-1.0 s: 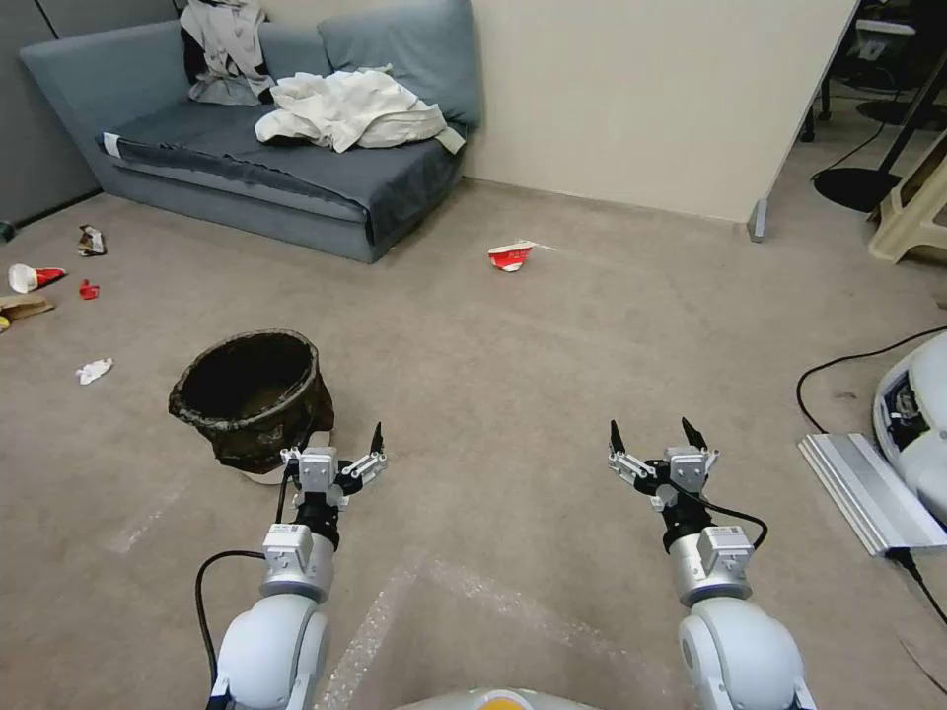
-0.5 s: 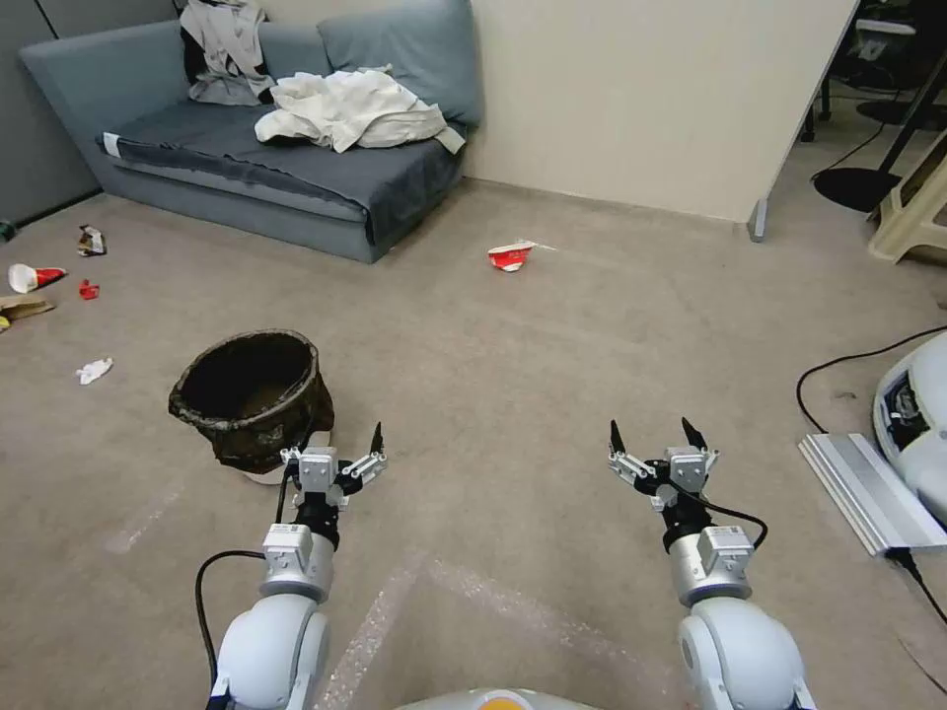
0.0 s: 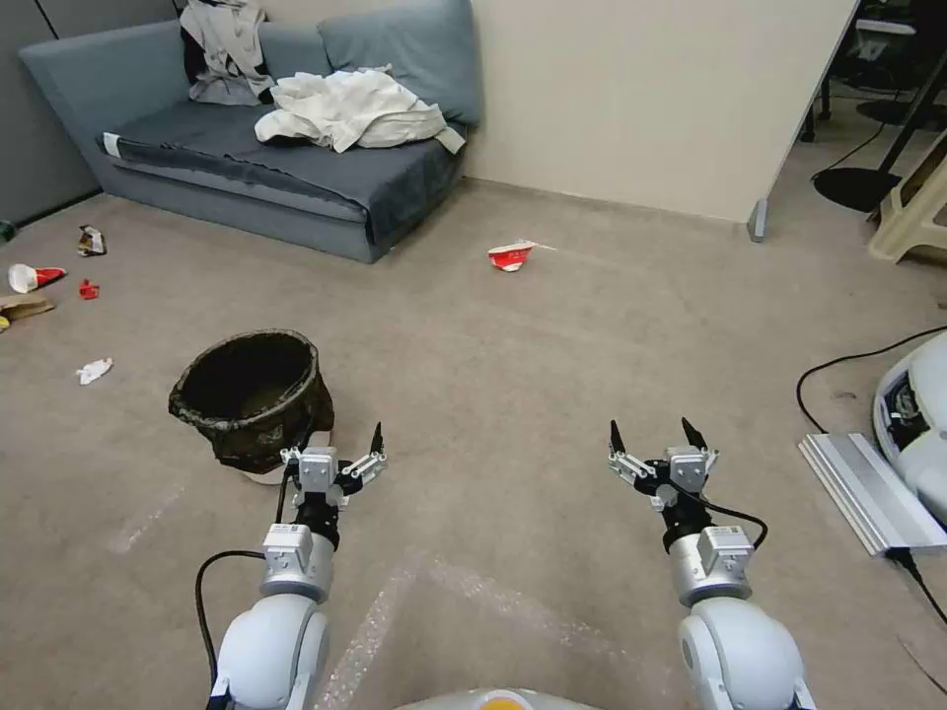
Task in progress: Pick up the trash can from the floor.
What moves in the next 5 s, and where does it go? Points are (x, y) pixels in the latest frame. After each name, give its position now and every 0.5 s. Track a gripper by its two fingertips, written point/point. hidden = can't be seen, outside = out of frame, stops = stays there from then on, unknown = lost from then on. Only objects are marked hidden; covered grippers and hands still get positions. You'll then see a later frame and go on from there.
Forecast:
trash can with black liner: (256, 404) (256, 404) (264, 399) (273, 394) (292, 388) (352, 375) (402, 364) (402, 364) (403, 370) (397, 389) (390, 414)
robot's left gripper: (314, 419)/(382, 423) (265, 410)/(350, 413) (269, 422)/(350, 422) (268, 417)/(350, 419) (269, 418)/(351, 420) (272, 420)/(354, 422) (277, 420)/(357, 423) (270, 419)/(352, 421) (268, 418)/(351, 420) stops
robot's right gripper: (683, 415)/(613, 417) (733, 421)/(648, 413) stops

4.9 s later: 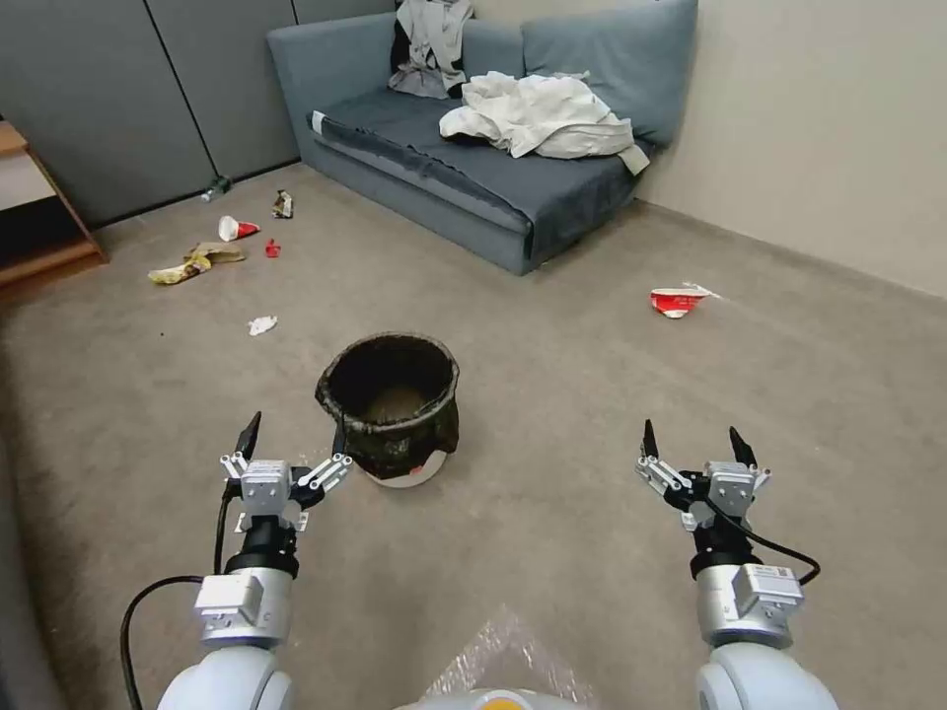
trash can with black liner: (391, 408) (385, 436) (384, 456) (385, 461) (385, 461) (385, 461) (384, 464) (385, 467) (394, 457) (423, 453) (417, 453)
robot's left gripper: (262, 414)/(346, 415) (259, 415)/(342, 415) (255, 407)/(335, 406) (259, 426)/(328, 422) (274, 435)/(336, 427) (285, 444)/(343, 435) (299, 450)/(328, 445) (313, 443)/(317, 443) (330, 422)/(333, 421) (351, 416)/(354, 416) (344, 415)/(347, 415)

